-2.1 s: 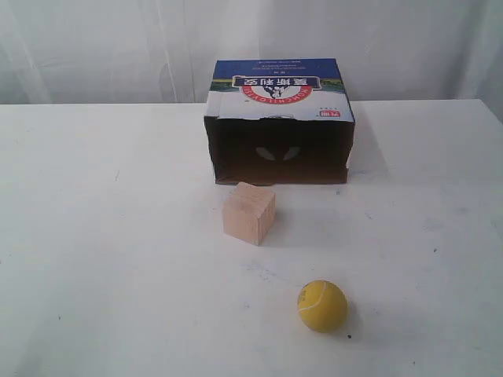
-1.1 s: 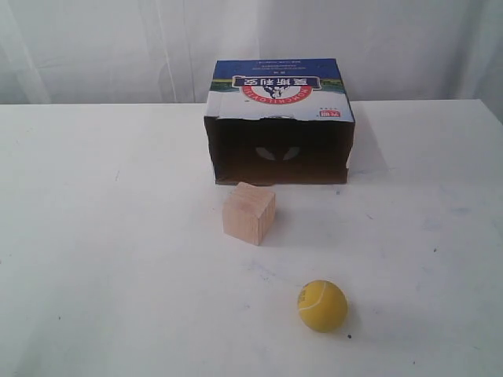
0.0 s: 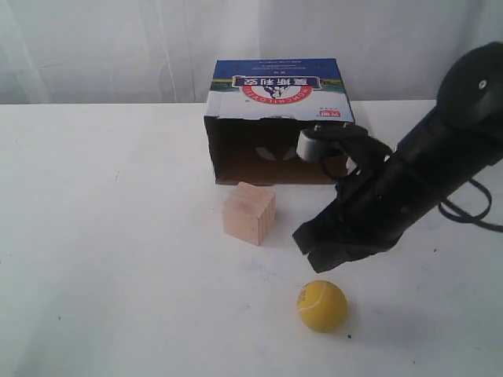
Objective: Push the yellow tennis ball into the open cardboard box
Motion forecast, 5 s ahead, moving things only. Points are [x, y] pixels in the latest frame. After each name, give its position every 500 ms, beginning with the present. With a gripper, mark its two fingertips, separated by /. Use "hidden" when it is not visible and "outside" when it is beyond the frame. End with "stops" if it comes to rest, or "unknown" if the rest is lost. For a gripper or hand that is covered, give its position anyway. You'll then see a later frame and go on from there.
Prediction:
yellow tennis ball: [322, 306] [322, 306] [322, 306] [321, 301] [323, 286] [326, 277] [329, 267] [332, 248] [335, 233] [338, 221] [342, 210]
robot's right gripper: [313, 264]/[313, 264] [309, 286]/[309, 286] [310, 277]/[310, 277] [313, 295]/[313, 295] [314, 257]/[314, 257] [324, 189]/[324, 189] [317, 242]/[317, 242] [329, 181]/[329, 181] [326, 219]/[326, 219] [333, 195]/[333, 195] [328, 177]/[328, 177]

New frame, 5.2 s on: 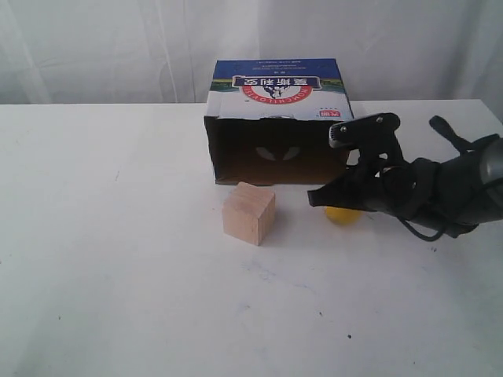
yellow tennis ball: [343, 205] [338, 200] [332, 200] [328, 198] [328, 195] [327, 196] [332, 202] [333, 205] [314, 189] [267, 182] [221, 190]
robot's right gripper: [341, 190]/[341, 190] [327, 181]/[327, 181] [323, 158]/[323, 158] [313, 193]/[313, 193] [314, 181]/[314, 181] [306, 167]/[306, 167] [323, 213]/[323, 213] [342, 238]/[342, 238] [312, 156]/[312, 156] [288, 195]/[288, 195] [291, 165]/[291, 165]

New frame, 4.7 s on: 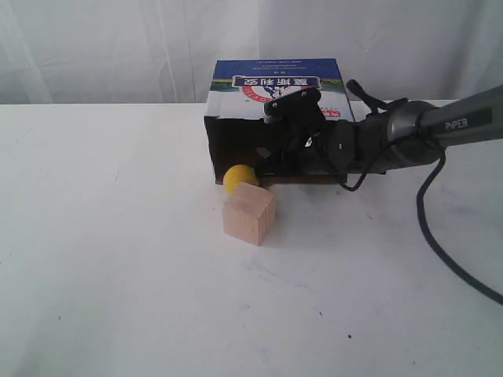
yellow tennis ball: [240, 181] [207, 196] [174, 200] [143, 194] [141, 183] [138, 171] [177, 189] [180, 199] [172, 200] [165, 197] [164, 222]
robot's left gripper: outside outside outside [46, 62]/[49, 62] [152, 118]/[154, 118] [193, 140]/[195, 140] [221, 162]/[221, 162] [221, 193]/[221, 194] [216, 159]/[216, 160] [219, 166]/[220, 167] [211, 184]/[211, 185]
robot's right gripper: [279, 165]/[279, 165] [315, 179]/[315, 179] [391, 165]/[391, 165] [354, 172]/[354, 172] [355, 187]/[355, 187] [355, 185]/[355, 185] [350, 192]/[350, 192] [334, 204]/[334, 204] [334, 207]/[334, 207] [333, 210]/[333, 210] [333, 217]/[333, 217]

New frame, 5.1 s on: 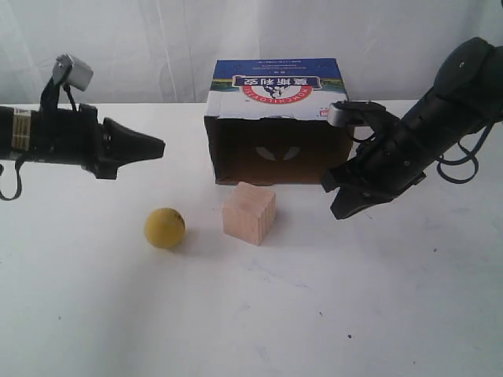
yellow tennis ball: [164, 228] [157, 255] [168, 267] [180, 278] [197, 289] [241, 295] [285, 302] [313, 303] [319, 297] [315, 291] [308, 285]
robot's left gripper: [211, 159]/[212, 161] [211, 217]/[212, 218] [220, 262]/[220, 263] [192, 252]/[194, 253] [238, 285]/[239, 287] [278, 282]/[279, 283] [258, 235]/[260, 236] [203, 228]/[205, 229] [132, 231]/[135, 231] [80, 201]/[83, 202] outside
robot's right gripper: [332, 216]/[332, 216] [330, 214]/[330, 214] [330, 214]/[330, 214] [329, 214]/[329, 214] [305, 238]/[305, 238] [253, 290]/[253, 290] [282, 339]/[282, 339] [318, 269]/[318, 269] [323, 209]/[323, 209] [297, 261]/[297, 261] [298, 284]/[298, 284]

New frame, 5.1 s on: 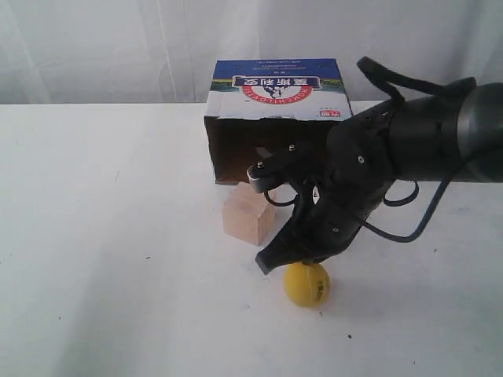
yellow tennis ball: [307, 284] [347, 259] [352, 245] [347, 229] [346, 214] [337, 202] [338, 200] [341, 205] [343, 205] [342, 203] [312, 177]
robot's right gripper: [302, 267]/[302, 267] [346, 202]/[346, 202] [342, 239]/[342, 239] [318, 207]/[318, 207] [339, 187]/[339, 187] [309, 185]/[309, 185] [318, 177]/[319, 177] [326, 178]/[327, 178] [385, 200]/[386, 200] [393, 239]/[393, 239] [328, 168]/[328, 168]

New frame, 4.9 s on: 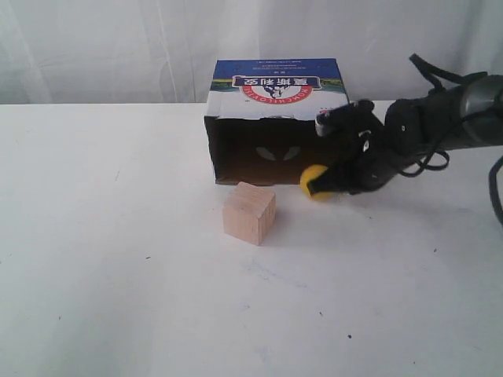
yellow tennis ball: [317, 182] [290, 155] [262, 127] [281, 130] [280, 126] [266, 119] [246, 116] [247, 117] [251, 121] [249, 127] [248, 132]
robot's right gripper: [337, 192]/[337, 192] [332, 187]/[332, 187] [471, 154]/[471, 154] outside outside outside stops

